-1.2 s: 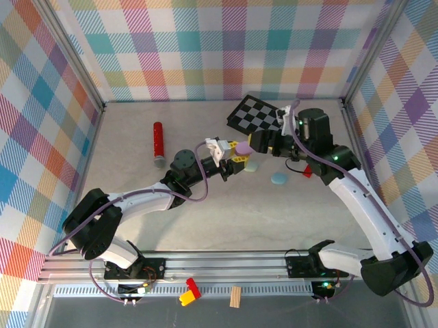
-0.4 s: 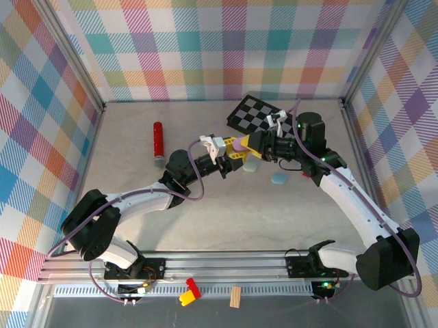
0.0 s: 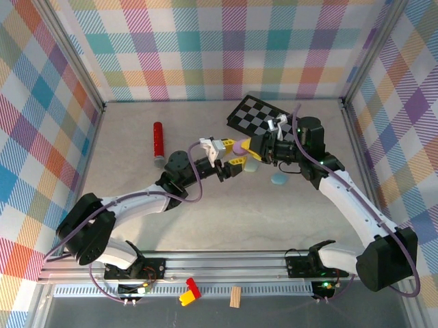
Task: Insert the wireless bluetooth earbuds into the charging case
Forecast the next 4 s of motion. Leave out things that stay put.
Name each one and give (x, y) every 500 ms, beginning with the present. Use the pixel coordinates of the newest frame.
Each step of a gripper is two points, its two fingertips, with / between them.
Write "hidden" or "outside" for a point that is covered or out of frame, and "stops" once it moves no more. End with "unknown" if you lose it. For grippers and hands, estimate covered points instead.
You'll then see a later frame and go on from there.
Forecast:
purple earbud charging case: (242, 147) (248, 156) (248, 181) (252, 188) (255, 191) stops
robot's left gripper: (239, 144)/(246, 157) (221, 163)/(233, 186) (211, 182)/(223, 204) (210, 182)/(223, 202) (167, 163)/(190, 174) (145, 167)/(169, 170) (146, 162)/(168, 164) (143, 159)/(165, 158) (142, 159)/(165, 159)
robot's right gripper: (244, 145)/(245, 148) (249, 153)/(252, 156) (247, 180)/(250, 183) (250, 180)/(260, 188) (274, 159)/(298, 161) (287, 164)/(311, 164) (289, 160)/(311, 160) stops

